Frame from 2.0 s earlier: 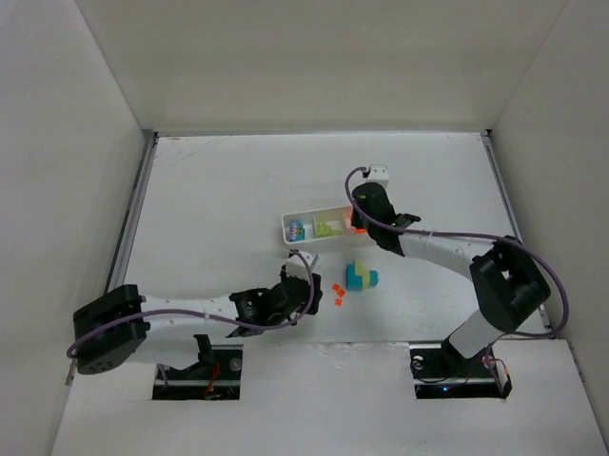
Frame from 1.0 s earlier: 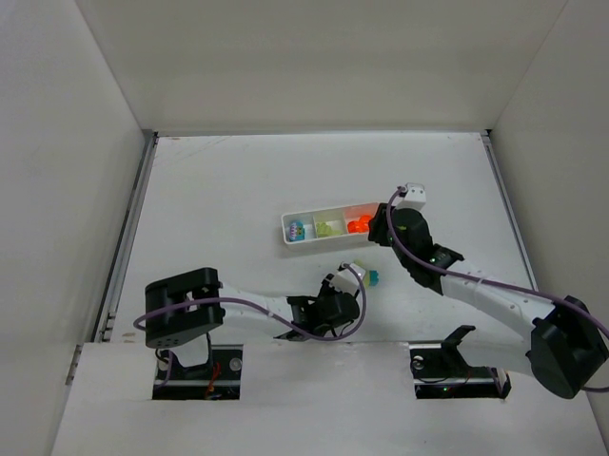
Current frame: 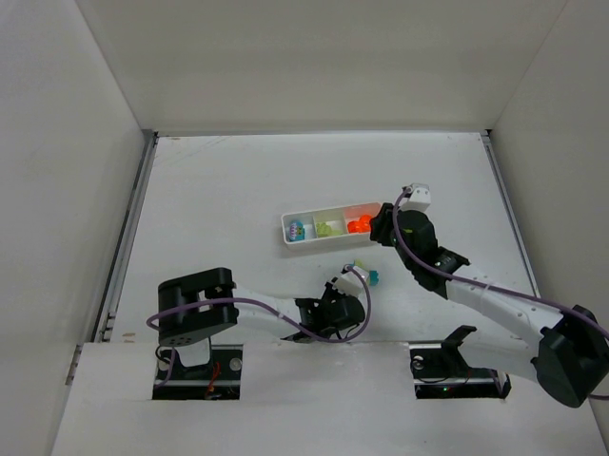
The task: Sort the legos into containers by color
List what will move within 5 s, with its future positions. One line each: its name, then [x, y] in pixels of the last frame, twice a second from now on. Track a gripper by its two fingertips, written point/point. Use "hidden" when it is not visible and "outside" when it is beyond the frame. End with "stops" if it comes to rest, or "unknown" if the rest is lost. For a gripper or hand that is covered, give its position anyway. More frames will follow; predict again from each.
robot's left gripper: [339, 298]/[345, 301] [334, 295]/[339, 298] [335, 227]/[342, 229] [362, 220]/[369, 223] [364, 216]/[375, 220] [340, 204]/[354, 208] [298, 225]/[313, 227] [287, 253]/[304, 254] [307, 276]/[325, 280] [325, 287]/[341, 293] [330, 285]/[344, 292]
robot's right gripper: [372, 220]/[386, 221] [373, 218]/[387, 219] [378, 244]/[385, 246] [350, 285]/[357, 284] [342, 296]/[351, 294] [341, 291]/[354, 289] [333, 293]/[341, 290] [335, 289]/[339, 287] [364, 220]/[369, 220] [362, 212]/[378, 213] [365, 218]/[380, 219]

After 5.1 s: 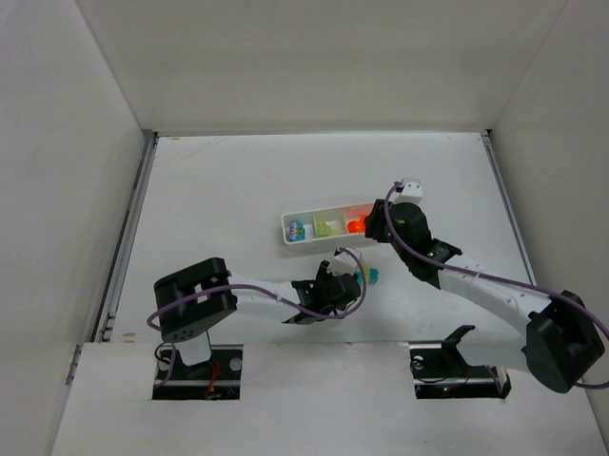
robot's left gripper: [330, 285]/[344, 291] [335, 284]/[342, 288] [331, 284]/[337, 287] [344, 229]/[351, 230] [358, 218]/[368, 221] [348, 214]/[364, 219] [302, 250]/[321, 253] [318, 277]/[339, 279] [343, 274]/[356, 276] [351, 277]/[356, 277] [347, 280]/[351, 280]
robot's right gripper: [366, 219]/[381, 219] [366, 218]/[381, 219] [366, 219]/[382, 220] [380, 232]/[395, 236] [372, 246]/[387, 249] [358, 269]/[385, 271] [369, 260]/[386, 265] [378, 257]/[386, 260] [374, 258]/[382, 261] [372, 257]/[380, 260] [367, 256]/[384, 263]

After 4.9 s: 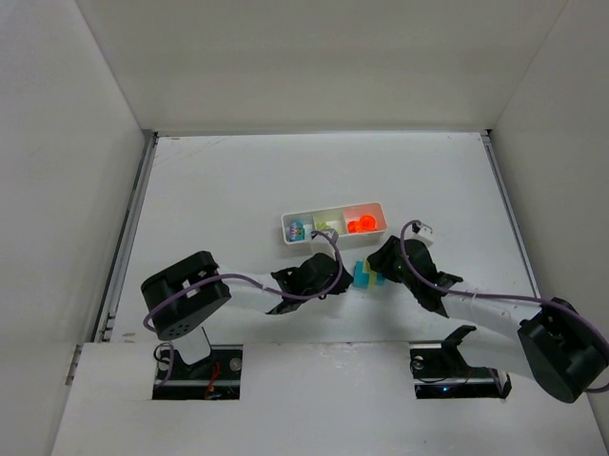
large teal lego: [361, 276] [352, 278] [341, 286] [339, 284] [331, 277] [321, 271] [317, 267] [307, 259] [288, 245] [280, 243] [275, 243]
small teal lego: [380, 279] [368, 291] hidden hidden hidden hidden hidden hidden hidden hidden [301, 229]
lime green lego: [372, 278] [360, 288] [347, 295] [343, 292] [332, 289] [321, 285] [319, 281] [312, 271] [295, 257] [288, 255] [283, 255]
lime green lego: [367, 266] hidden hidden hidden hidden hidden hidden [317, 261] [299, 246] [292, 244] [287, 245]
robot's left gripper: [350, 278]/[352, 278] [331, 274]/[337, 274] [301, 262]/[311, 261] [288, 267]/[308, 265] [298, 278]/[320, 273] [308, 283]/[325, 279] [311, 276]/[320, 273] [304, 266]/[311, 263] [282, 251]/[289, 247] [263, 249]/[271, 245] [266, 254]/[272, 250]
robot's right gripper: [369, 257]/[381, 263] [356, 273]/[368, 276] [340, 290]/[365, 288] [344, 299]/[355, 296] [328, 295]/[338, 291] [318, 294]/[328, 288] [316, 288]/[326, 284] [310, 283]/[319, 279] [315, 284]/[323, 280] [301, 232]/[310, 230] [294, 226]/[311, 223]

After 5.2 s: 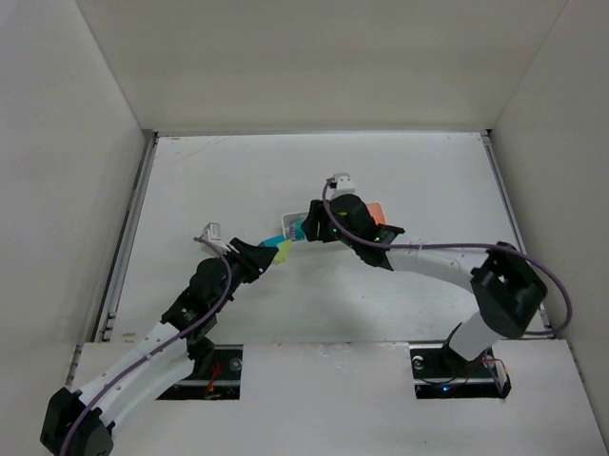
large teal lego: [272, 243] [278, 225] [283, 219] [287, 218] [291, 220] [293, 222] [294, 226] [298, 234] [305, 252] [308, 245] [306, 238]
lime green lego: [281, 256] [287, 238] [292, 232] [296, 232] [298, 233] [300, 235] [301, 239] [304, 248] [311, 265] [314, 258] [311, 255]
lime green lego: [285, 245] [290, 226] [296, 220] [300, 220] [303, 221] [306, 222] [308, 226] [312, 234] [318, 251] [321, 244] [318, 239]
robot's left gripper: [268, 252]/[274, 247] [276, 232]/[279, 227] [285, 231]/[287, 226] [287, 229]/[288, 224] [287, 232]/[290, 226] [287, 232]/[290, 227] [286, 234]/[289, 230] [285, 237]/[289, 233] [258, 214]/[262, 210] [281, 238]/[295, 234] [300, 237]/[308, 239]
robot's right gripper: [303, 225]/[320, 222] [302, 229]/[316, 233] [295, 229]/[300, 235] [296, 228]/[298, 232] [302, 229]/[304, 233] [302, 232]/[304, 236] [303, 238]/[305, 242] [306, 244]/[308, 247] [314, 262]/[317, 264] [320, 255]/[322, 257] [312, 254]/[313, 257]

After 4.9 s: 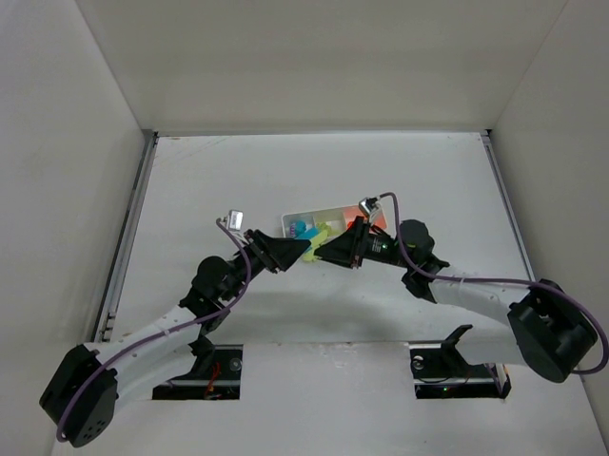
large teal lego: [306, 237] [303, 240] [302, 239] [304, 241] [304, 240] [302, 242] [292, 241] [285, 236] [287, 236] [290, 237] [292, 237]
lime green lego: [312, 254] [308, 257] [306, 257] [309, 258] [308, 257] [307, 258] [314, 255] [327, 243] [336, 224] [335, 228] hidden
lime green lego: [319, 238] [316, 241] [314, 240] [317, 241] [317, 239] [314, 239] [302, 235] [293, 229] [295, 230] [299, 231] [301, 231]
robot's left gripper: [299, 238]/[308, 240] [301, 237]/[308, 239] [303, 239]/[308, 239] [304, 239]/[309, 239] [304, 238]/[308, 237] [303, 238]/[307, 237] [281, 229]/[285, 227] [282, 230]/[286, 227] [284, 232]/[289, 229] stops
robot's right gripper: [315, 252]/[315, 255] [309, 254]/[310, 257] [308, 252]/[309, 257] [306, 252]/[308, 257] [304, 255]/[305, 258] [304, 255]/[305, 258] [312, 265]/[313, 268] [321, 230]/[327, 232] [334, 216]/[344, 217] [328, 208]/[348, 212] [305, 225]/[313, 230]

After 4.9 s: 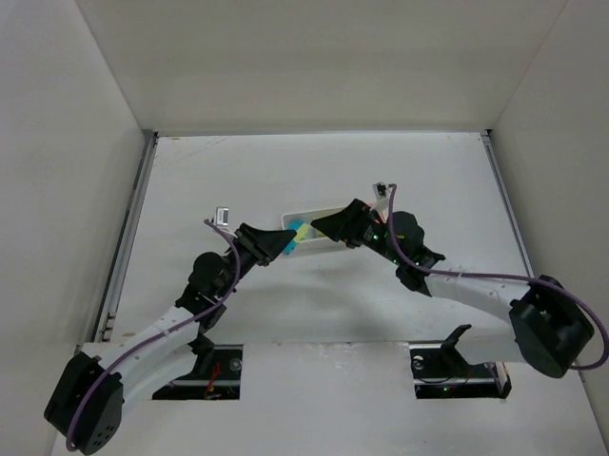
large teal lego: [293, 237] [290, 237] [290, 237] [291, 237] [292, 238] [295, 232] [294, 231] [273, 221] [287, 229] [294, 230] [292, 227]
lime green lego: [302, 232] [298, 230] [299, 230] [300, 229] [302, 231] [305, 224] [305, 224] [318, 233] [328, 214] [332, 223] [326, 226]
robot's left gripper: [290, 233]/[294, 230] [288, 230]/[290, 228] [291, 233]/[291, 229] [293, 232]/[292, 228] [294, 239]/[296, 234] [292, 239]/[295, 235] [291, 237]/[293, 233] [268, 226]/[270, 223] [280, 236]/[284, 233] [284, 236]/[289, 233] [281, 230]/[285, 226]
robot's right gripper: [312, 222]/[323, 226] [307, 226]/[308, 231] [304, 227]/[306, 229] [298, 229]/[299, 230] [299, 229]/[301, 231] [305, 222]/[306, 225] [304, 222]/[305, 226] [315, 231]/[316, 234] [330, 207]/[336, 210] [334, 221]/[344, 222] [329, 209]/[347, 212]

